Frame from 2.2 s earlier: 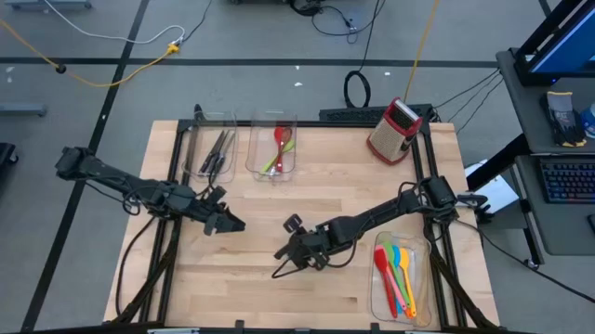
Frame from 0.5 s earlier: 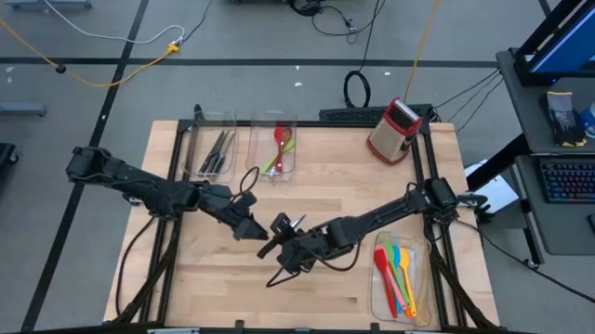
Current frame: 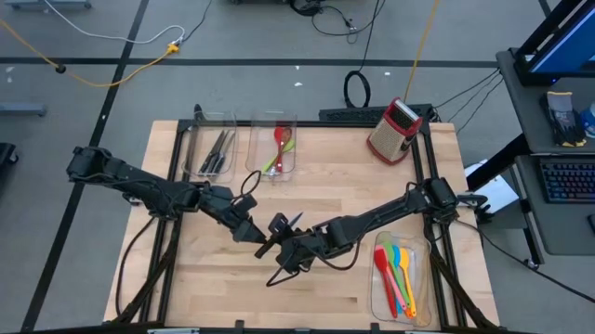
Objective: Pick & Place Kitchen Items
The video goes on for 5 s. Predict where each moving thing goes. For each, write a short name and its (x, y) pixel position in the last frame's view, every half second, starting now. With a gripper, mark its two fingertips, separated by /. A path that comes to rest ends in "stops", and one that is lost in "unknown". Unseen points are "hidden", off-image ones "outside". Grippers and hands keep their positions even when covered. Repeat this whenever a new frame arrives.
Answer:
black-handled knife: (279, 235) (273, 229) (274, 221) (271, 218) (261, 200) (244, 161) (218, 142) (217, 146) (215, 150) stops
robot's left gripper: (266, 239)/(267, 243) (265, 241)/(266, 245) (267, 237)/(267, 238) (263, 236)/(264, 237) (257, 219)/(258, 220) (244, 182)/(246, 183) (224, 152)/(227, 152) (220, 153)/(223, 153) (215, 155)/(218, 155) stops
robot's right gripper: (275, 240)/(273, 237) (269, 233)/(267, 230) (267, 227)/(265, 224) (274, 225)/(268, 216) (301, 215)/(296, 204) (311, 199)/(311, 196) (322, 180)/(322, 180) (338, 173)/(338, 173) stops

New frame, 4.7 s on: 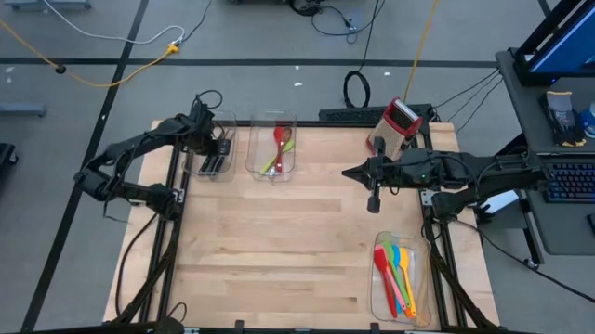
robot's left gripper: (215, 153)/(220, 153) (216, 148)/(223, 148) (213, 138)/(216, 140) (196, 148)/(197, 149) (198, 149)/(198, 149) (227, 156)/(227, 156) (226, 166)/(226, 167) (228, 173)/(228, 173) (215, 175)/(215, 176) (226, 185)/(226, 185) (230, 192)/(230, 192)
robot's right gripper: (343, 172)/(343, 172) (343, 172)/(343, 172) (343, 172)/(343, 172) (343, 172)/(343, 172) (341, 172)/(341, 171) (337, 172)/(337, 172) (354, 165)/(354, 165) (366, 173)/(366, 173) (383, 174)/(383, 174) (387, 176)/(387, 176) (375, 185)/(375, 185)

